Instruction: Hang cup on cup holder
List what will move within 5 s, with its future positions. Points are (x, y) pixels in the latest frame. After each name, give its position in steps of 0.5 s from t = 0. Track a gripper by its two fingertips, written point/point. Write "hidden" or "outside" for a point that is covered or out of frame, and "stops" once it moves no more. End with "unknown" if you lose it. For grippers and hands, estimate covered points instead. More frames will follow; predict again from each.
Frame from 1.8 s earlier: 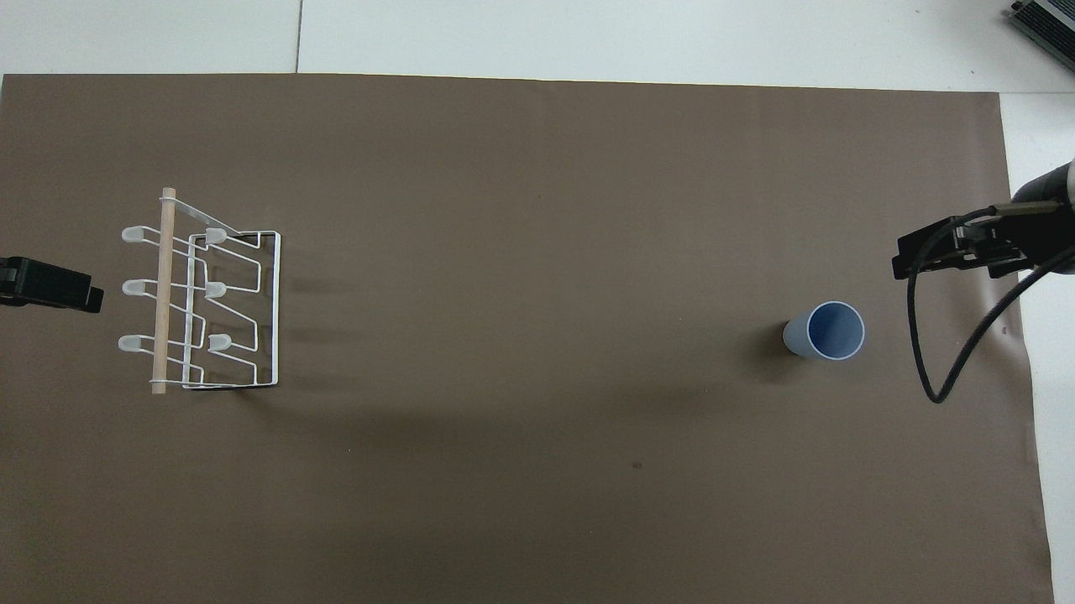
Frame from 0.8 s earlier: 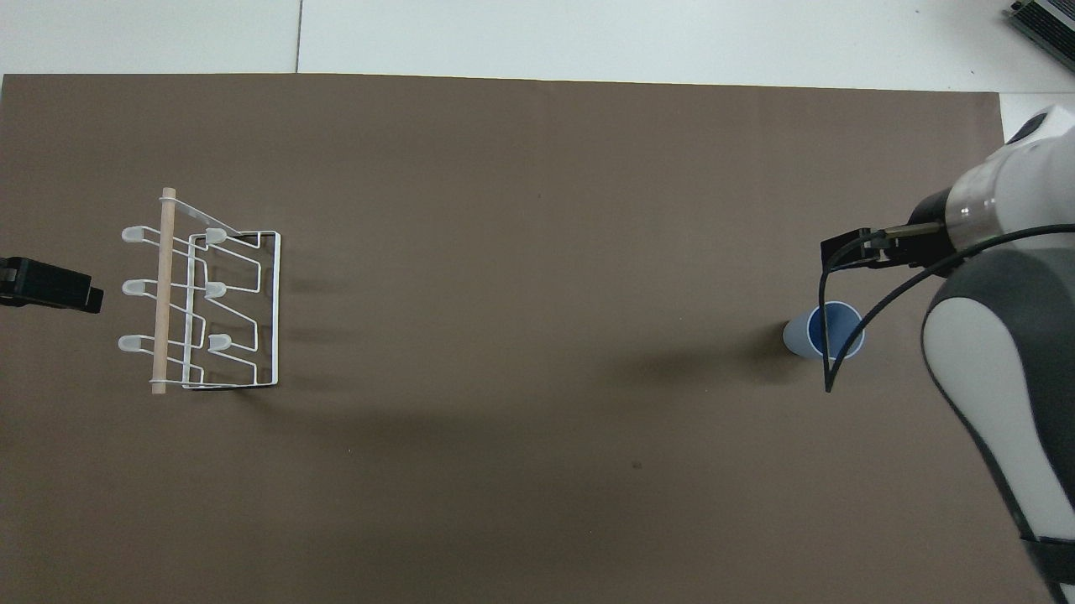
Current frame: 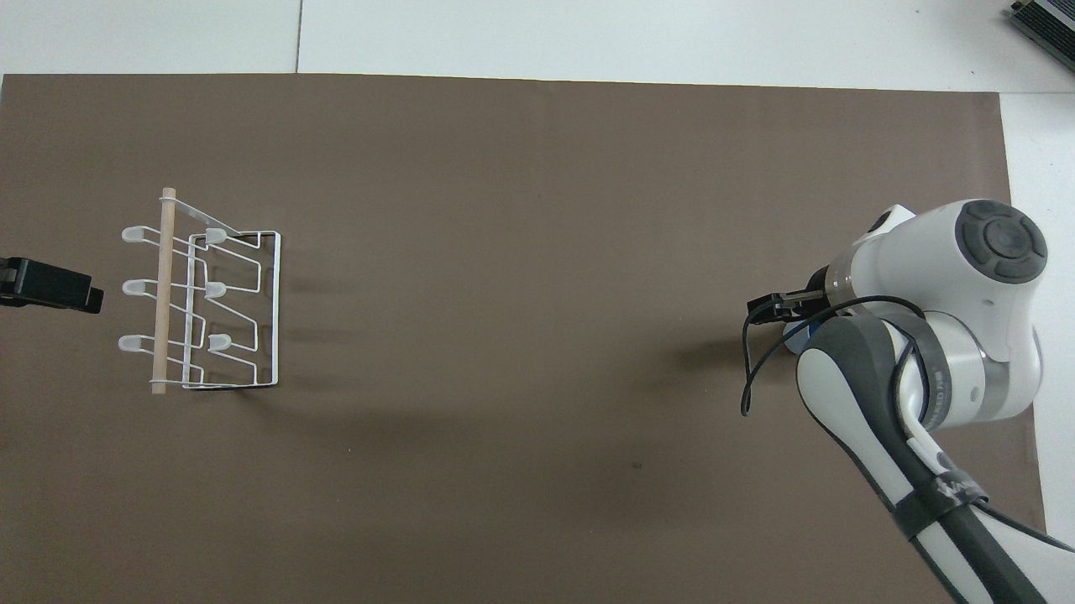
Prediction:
blue plastic cup: (825, 331) (825, 331) (823, 326) (821, 322) (818, 316) (809, 288) (745, 275) (622, 276) (480, 300) (372, 324) (328, 343)
robot's left gripper: (90, 300)/outside (91, 302)/outside (92, 303)/outside (99, 313)/(6, 307) (104, 310)/(9, 312) (132, 318)/(39, 338) (204, 305)/(141, 374) (239, 254)/(222, 350) (240, 213)/(251, 314) (303, 243)/(307, 339) (290, 259)/(289, 354)
robot's right gripper: (819, 312)/(756, 317) (818, 321)/(757, 332) (801, 325)/(770, 331) (792, 325)/(788, 326) (791, 323)/(788, 324) (797, 292)/(793, 293) (737, 276)/(734, 277) (603, 278)/(599, 278) (482, 291)/(478, 291) (330, 339)/(326, 338) (306, 353)/(302, 353)

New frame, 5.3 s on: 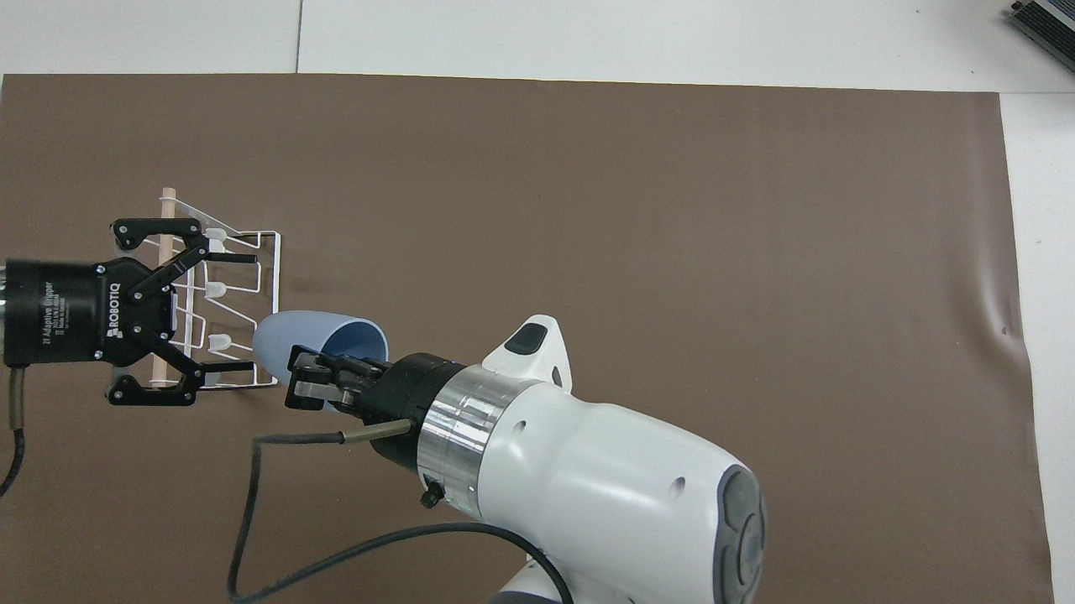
blue plastic cup: (321, 351) (324, 348) (324, 347) (325, 347) (328, 347) (326, 346) (307, 347) (255, 340) (202, 293) (169, 248) (185, 215)
robot's left gripper: (248, 261)/(246, 357) (276, 273)/(269, 368) (301, 285)/(291, 379) (310, 289)/(298, 381) (321, 304)/(311, 375) (320, 305)/(310, 376) (301, 304)/(291, 373) (242, 306)/(224, 370) (177, 247)/(155, 309) (137, 194)/(99, 250) (169, 164)/(130, 213)
robot's right gripper: (301, 358)/(296, 358) (303, 355)/(298, 355) (303, 355)/(298, 355) (304, 357)/(299, 356) (311, 352)/(306, 352) (310, 353)/(306, 353) (344, 360)/(275, 355) (373, 358)/(295, 354) (502, 318)/(434, 348) (644, 317)/(584, 350) (822, 299)/(752, 316)

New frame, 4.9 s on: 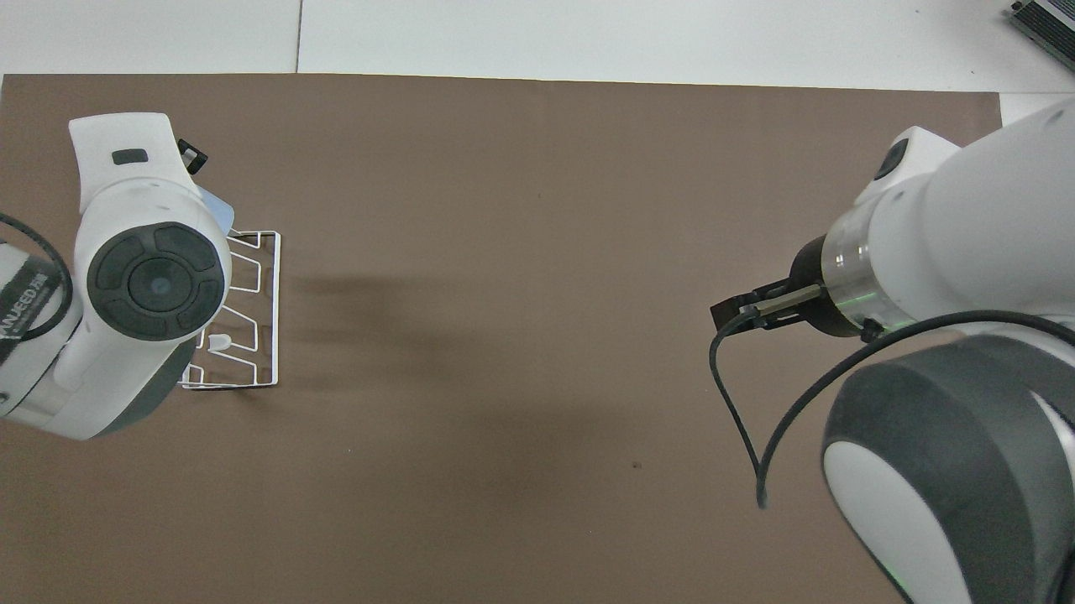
blue plastic cup: (185, 215) hidden (170, 201) (178, 206) (228, 236) (242, 248) stops
robot's left gripper: (164, 166)/(125, 217) (166, 160)/(125, 207) (178, 175)/(135, 219) (188, 185)/(144, 227) (200, 187)/(150, 234) (202, 170)/(144, 223) (235, 175)/(172, 222) (228, 230)/(149, 264) (173, 267)/(80, 284) (106, 275)/(9, 281) (112, 287)/(14, 292)
robot's right gripper: (795, 302)/(727, 320) (866, 295)/(793, 308) (902, 300)/(816, 310) stops

